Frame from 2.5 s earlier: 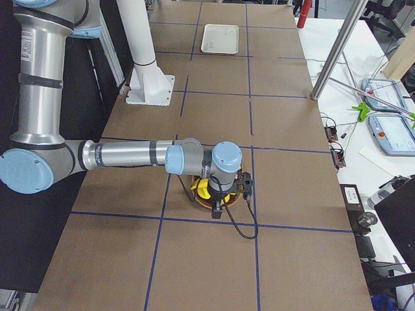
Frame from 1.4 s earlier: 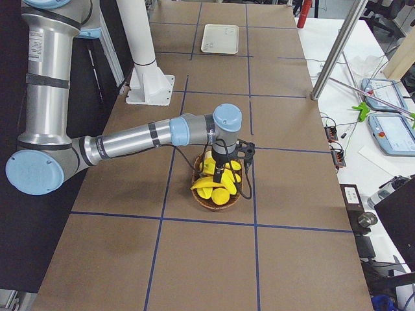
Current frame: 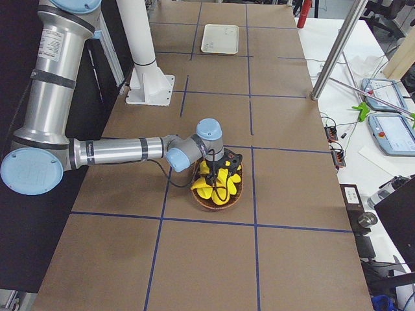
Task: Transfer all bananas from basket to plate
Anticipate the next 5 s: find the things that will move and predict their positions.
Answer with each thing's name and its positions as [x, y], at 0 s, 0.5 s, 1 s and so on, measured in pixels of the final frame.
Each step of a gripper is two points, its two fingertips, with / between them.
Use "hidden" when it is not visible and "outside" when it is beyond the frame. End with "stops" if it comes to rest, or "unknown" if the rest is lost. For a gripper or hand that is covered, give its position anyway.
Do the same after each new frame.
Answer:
yellow banana: [222, 165] [222, 166] [224, 164] [227, 163] [231, 151] [237, 122] [243, 95] [239, 85] [236, 74] [232, 63] [231, 60]
robot's left gripper: outside/[227, 2] outside/[227, 2] outside/[227, 2] outside/[227, 4] [240, 2]/[236, 8] [243, 11]/[242, 16] [239, 23]/[239, 27] [231, 35]/[236, 37] [227, 41]/[236, 41] [230, 51]/[241, 49] [230, 55]/[241, 55]
robot's right gripper: [223, 169]/[215, 184] [221, 171]/[215, 180] [221, 167]/[218, 173] [226, 155]/[223, 162] [233, 135]/[232, 142] [239, 107]/[239, 114] [239, 92]/[239, 98] [239, 82]/[240, 88] [233, 66]/[234, 72] [225, 61]/[226, 67] [224, 58]/[225, 64]

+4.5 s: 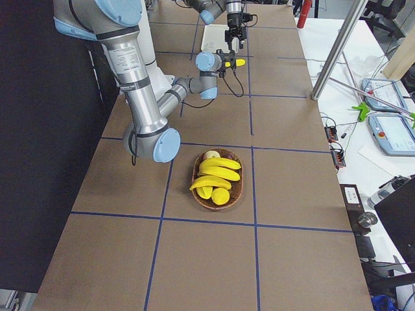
yellow banana: [232, 63] [231, 60] [230, 58] [231, 58] [231, 57] [230, 56] [228, 53] [227, 48] [227, 34] [226, 24] [226, 25]
robot's left gripper: [230, 51]/[240, 49] [230, 55]/[241, 54] [230, 60]/[240, 59] [233, 63]/[237, 62] [234, 62]/[238, 62] [234, 62]/[238, 62] [233, 58]/[236, 59] [230, 47]/[232, 48] [228, 33]/[230, 35] [231, 24]/[234, 25] [230, 25]/[232, 26]
robot's right gripper: [225, 61]/[226, 67] [224, 58]/[225, 64] [222, 56]/[224, 62] [222, 56]/[223, 62] [220, 50]/[222, 62] [218, 49]/[221, 66] [224, 67]/[225, 84] [228, 97]/[228, 113] [229, 122]/[231, 139] [232, 136]/[235, 153] [231, 137]/[234, 155]

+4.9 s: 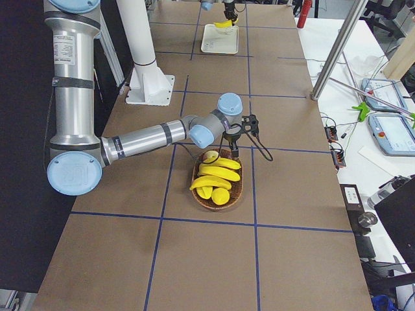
yellow banana: [211, 183] [211, 183] [211, 183] [211, 183] [211, 183] [211, 183] [211, 183] [211, 183] [211, 183] [212, 183] [222, 178]
robot's left gripper: [230, 25]/[232, 26] [228, 24]/[232, 26] [231, 16]/[237, 16] [232, 15]/[237, 15] [232, 17]/[237, 16] stops
robot's right gripper: [231, 137]/[234, 154] [230, 138]/[233, 155] [221, 148]/[224, 166] [210, 165]/[212, 183] [201, 171]/[205, 186] [197, 177]/[203, 190] [198, 179]/[203, 189] [198, 179]/[203, 189] [199, 180]/[203, 189] [201, 181]/[204, 187] [208, 182]/[211, 189]

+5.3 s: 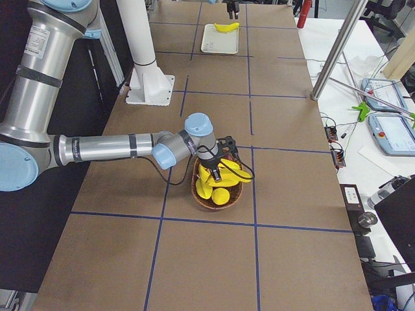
yellow banana: [230, 174] [239, 147] [245, 119] [243, 90] [240, 70] [235, 65] [231, 61] stops
robot's left gripper: [231, 20]/[236, 20] [235, 26]/[238, 26] [237, 36]/[240, 34] [235, 46]/[242, 44] [235, 51]/[245, 47] [233, 58]/[244, 54] [231, 63]/[242, 60] [230, 65]/[240, 62] [234, 66]/[238, 64] stops
robot's right gripper: [215, 174]/[218, 181] [225, 148]/[228, 156] [233, 114]/[236, 121] [232, 85]/[233, 92] [227, 67]/[228, 74] [221, 61]/[222, 68] [217, 59]/[219, 66] [217, 59]/[218, 65] [217, 59]/[218, 65] [215, 55]/[218, 67] [215, 53]/[218, 68]

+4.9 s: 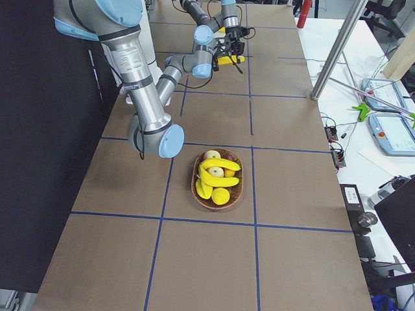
yellow banana: [231, 60] [234, 53] [235, 45] [230, 36] [228, 31] stops
robot's left gripper: [235, 65]/[238, 64] [238, 59]/[241, 59] [238, 50]/[240, 51] [232, 38]/[234, 39] [232, 31]/[234, 33] [231, 28]/[234, 31] [234, 16]/[239, 19] stops
robot's right gripper: [215, 52]/[217, 68] [224, 66]/[224, 81] [230, 93]/[232, 106] [230, 111]/[235, 124] [229, 112]/[235, 125] [229, 111]/[235, 125] [228, 117]/[233, 130] [216, 143]/[221, 157] [214, 165]/[215, 180] [214, 166]/[212, 180] [211, 169]/[208, 181]

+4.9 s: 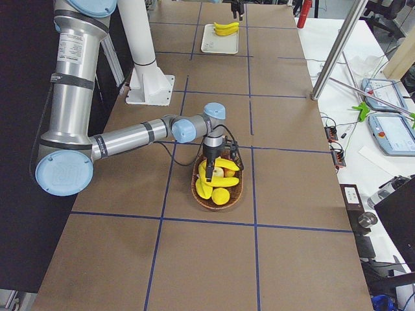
yellow banana: [217, 179] [216, 180] [216, 180] [214, 180] [216, 179] [220, 179] [224, 176] [230, 168] [234, 145] [236, 115] [238, 91]
robot's left gripper: [235, 19]/[240, 21] [234, 19]/[240, 21] [234, 19]/[240, 21] [234, 19]/[240, 21] [234, 19]/[240, 21] [234, 20]/[239, 22] [234, 21]/[239, 23] [233, 22]/[238, 25] [237, 25]/[242, 26] [236, 35]/[244, 36] [237, 39]/[248, 40]
robot's right gripper: [211, 168]/[209, 181] [207, 173]/[205, 184] [205, 176]/[204, 186] [204, 178]/[204, 185] [206, 175]/[206, 182] [213, 175]/[212, 182] [220, 178]/[219, 185] [226, 160]/[226, 168] [235, 129]/[237, 137] [237, 104]/[239, 111] [233, 89]/[235, 96]

